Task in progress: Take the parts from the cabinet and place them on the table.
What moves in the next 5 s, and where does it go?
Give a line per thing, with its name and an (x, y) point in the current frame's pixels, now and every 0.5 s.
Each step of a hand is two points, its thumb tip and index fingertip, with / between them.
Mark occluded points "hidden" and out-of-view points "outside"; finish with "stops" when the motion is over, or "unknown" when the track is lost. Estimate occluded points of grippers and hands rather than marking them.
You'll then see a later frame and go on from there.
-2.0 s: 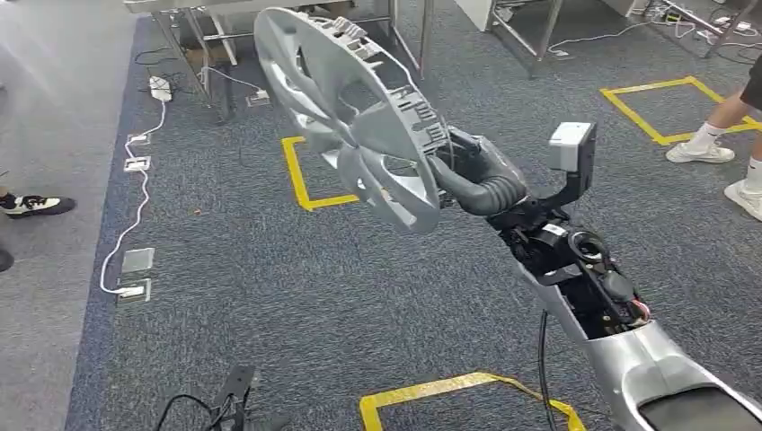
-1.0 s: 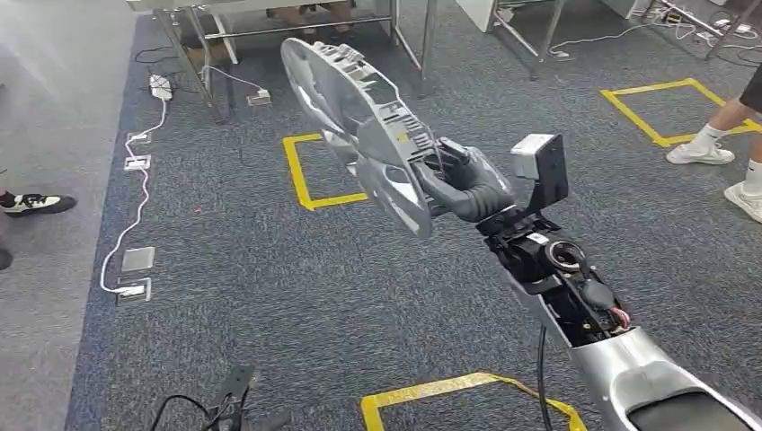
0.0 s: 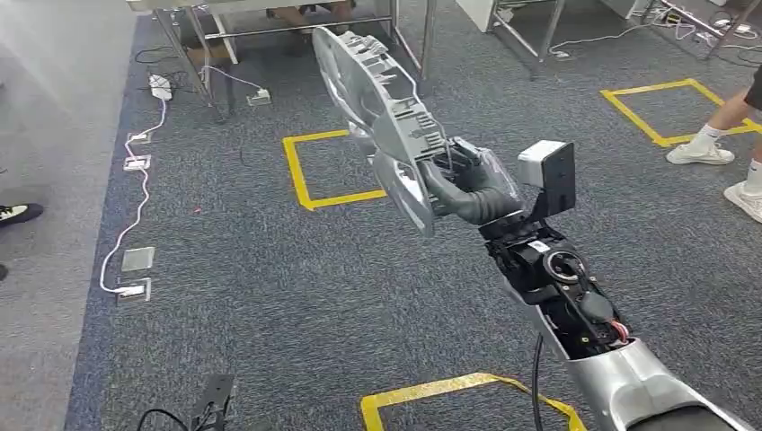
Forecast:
silver plastic hubcap: (382, 127) (382, 127) (449, 94) (495, 72) (509, 67) (507, 76) (507, 77) (506, 81) (507, 81) (498, 77) (493, 76)
right robot hand: (421, 164)/(435, 142) (422, 164)/(435, 142) (479, 137)/(497, 116) (539, 113)/(561, 88) (556, 109)/(580, 83) (555, 120)/(577, 98) (555, 121)/(577, 99) (552, 126)/(575, 102) (555, 127)/(578, 102) (544, 125)/(568, 102) (536, 125)/(560, 102)

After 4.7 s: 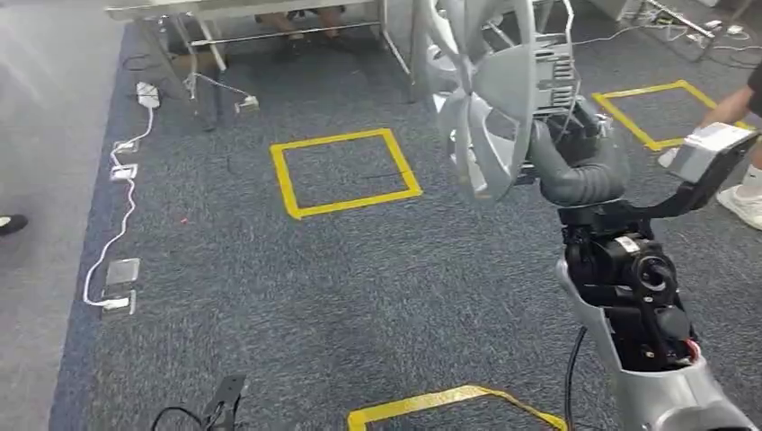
silver plastic hubcap: (492, 75) (494, 77) (497, 80) (504, 83) (511, 85) (499, 83) (501, 83) (501, 87) (500, 83) stops

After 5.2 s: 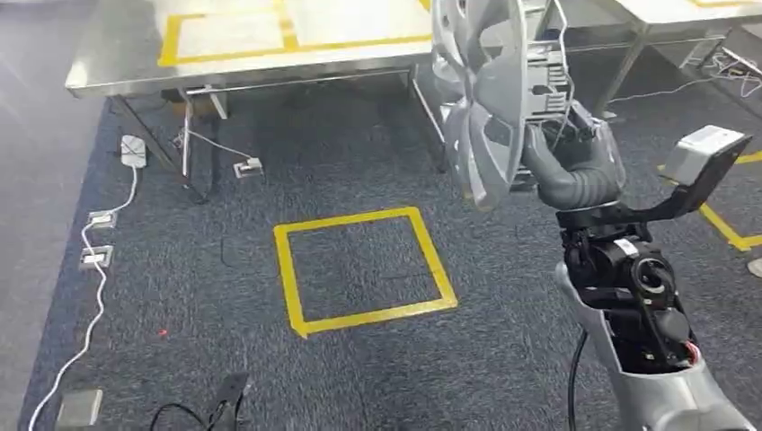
silver plastic hubcap: (495, 80) (497, 81) (498, 82) (499, 83) (500, 86) (498, 87) (489, 86) (472, 86) (455, 87) (438, 87) (436, 85)
right robot hand: (531, 127)/(557, 104) (537, 129)/(563, 104) (544, 130)/(569, 105) (545, 131)/(570, 106) (537, 130)/(563, 106) (542, 130)/(566, 105) (519, 124)/(544, 100) (503, 127)/(526, 104) (487, 131)/(508, 107) (472, 135)/(491, 111) (469, 133)/(489, 109)

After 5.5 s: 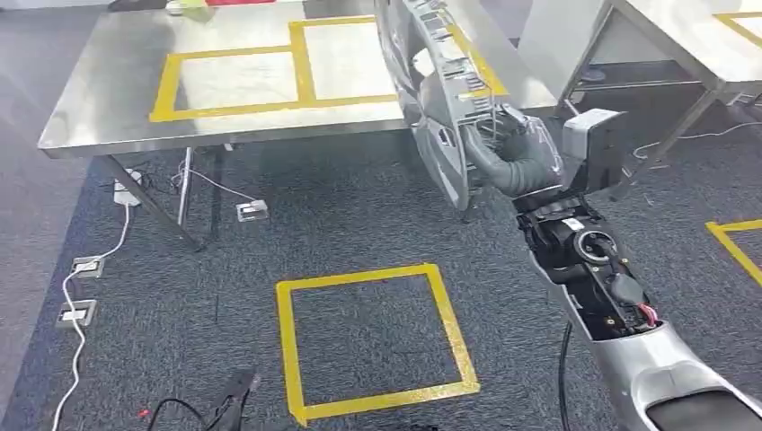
silver plastic hubcap: (435, 83) (430, 76) (424, 74) (429, 72) (429, 72) (422, 72) (411, 74) (405, 75) (405, 76) (406, 77) (416, 81)
right robot hand: (467, 131)/(487, 107) (449, 123)/(470, 101) (455, 120)/(475, 98) (456, 117)/(477, 95) (456, 116)/(477, 95) (453, 119)/(473, 97) (439, 118)/(459, 98) (429, 118)/(449, 98) (431, 119)/(451, 98) (432, 119)/(452, 99) (442, 121)/(462, 101)

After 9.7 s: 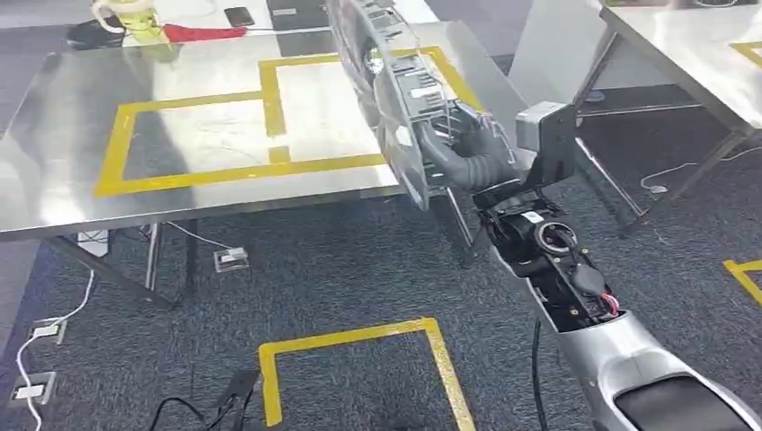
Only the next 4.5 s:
right robot hand: (420, 127)/(442, 106) (422, 129)/(443, 108) (416, 129)/(438, 108) (418, 130)/(440, 108) (411, 130)/(433, 109) (424, 132)/(445, 111) (415, 132)/(436, 110) (411, 132)/(433, 110) stops

